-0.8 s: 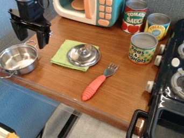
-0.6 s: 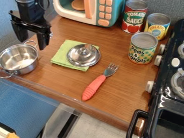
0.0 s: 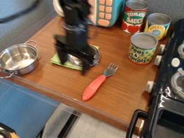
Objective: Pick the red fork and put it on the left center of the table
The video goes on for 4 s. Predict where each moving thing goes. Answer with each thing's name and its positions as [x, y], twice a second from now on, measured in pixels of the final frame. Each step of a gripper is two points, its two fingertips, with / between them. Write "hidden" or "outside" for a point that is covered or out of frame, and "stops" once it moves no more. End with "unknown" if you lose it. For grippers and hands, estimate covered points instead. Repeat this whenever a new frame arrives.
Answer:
red-handled fork: [99, 82] [99, 82] [96, 69] [82, 39] [54, 26] [34, 25] [37, 28] [45, 31] [52, 35]
black robot gripper: [63, 64]/[83, 75] [78, 78]/[94, 87] [84, 73]/[97, 80] [71, 42]/[82, 47] [44, 29]/[54, 34] [26, 28]/[35, 32] [28, 31]/[37, 34] [36, 34]/[45, 38] [43, 37]/[53, 41]

